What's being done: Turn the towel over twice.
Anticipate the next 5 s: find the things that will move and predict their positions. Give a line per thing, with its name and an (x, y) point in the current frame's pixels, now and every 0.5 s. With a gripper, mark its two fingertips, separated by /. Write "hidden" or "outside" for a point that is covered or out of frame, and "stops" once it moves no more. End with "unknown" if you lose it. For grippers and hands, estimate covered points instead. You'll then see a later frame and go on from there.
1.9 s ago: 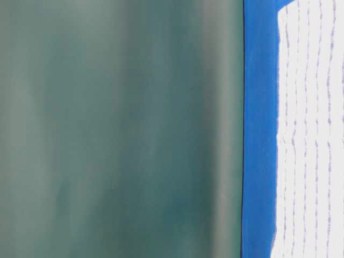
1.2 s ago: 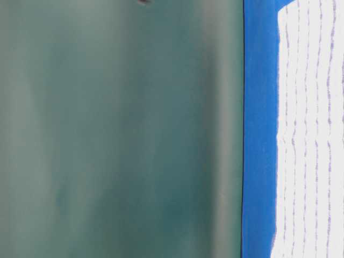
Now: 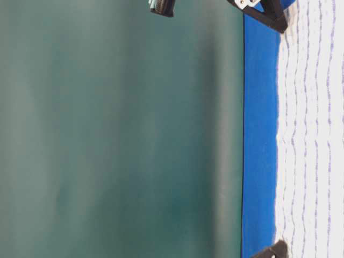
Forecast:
white towel with blue stripes: (317, 131) (314, 132) (291, 134) (241, 138) (200, 141) (188, 142) (235, 131) (285, 129) (316, 131) stops
left gripper: (284, 242)/(285, 246) (276, 242)/(278, 245) (241, 236)/(243, 239) (168, 224)/(171, 227) (109, 218)/(113, 220) (98, 231)/(103, 233) outside outside outside outside outside
right gripper: (283, 32)/(285, 28) (278, 32)/(280, 28) (245, 38)/(247, 34) (172, 52)/(174, 49) (115, 57)/(118, 54) (105, 44)/(108, 42) (148, 9)/(151, 8) outside outside outside outside

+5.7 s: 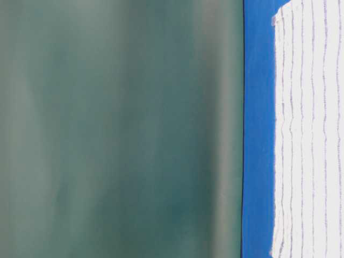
white towel with blue stripes: (316, 131) (316, 131) (316, 131) (316, 131) (315, 131) (311, 132) (286, 138) (239, 140) (208, 139) (195, 135) (238, 129)
left gripper: outside outside outside (254, 245)/(236, 247) (277, 233)/(266, 237) (270, 227)/(272, 230) (222, 227)/(225, 230) (159, 218)/(162, 221) (125, 216)/(129, 218) (118, 224)/(123, 227) (137, 237)/(142, 240)
right gripper: outside outside (212, 11)/(214, 7) (261, 19)/(255, 6) (279, 26)/(275, 17) (270, 31)/(273, 28) (235, 37)/(237, 34) (170, 44)/(173, 41) (131, 44)/(134, 41) (115, 36)/(119, 33) (125, 24)/(129, 21)

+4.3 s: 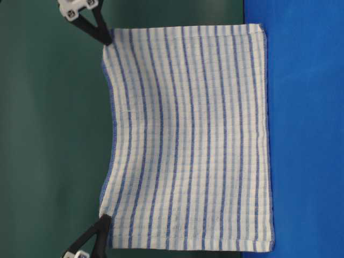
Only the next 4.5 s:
white towel with blue stripes: (189, 139) (204, 129) (285, 128) (297, 129) (308, 131) (313, 132) stops
left gripper: (105, 215)/(110, 217) (137, 236)/(142, 240) outside outside outside outside (203, 250)/(196, 245) outside outside outside
right gripper: (107, 44)/(111, 41) (125, 24)/(129, 21) outside outside outside outside outside outside outside outside

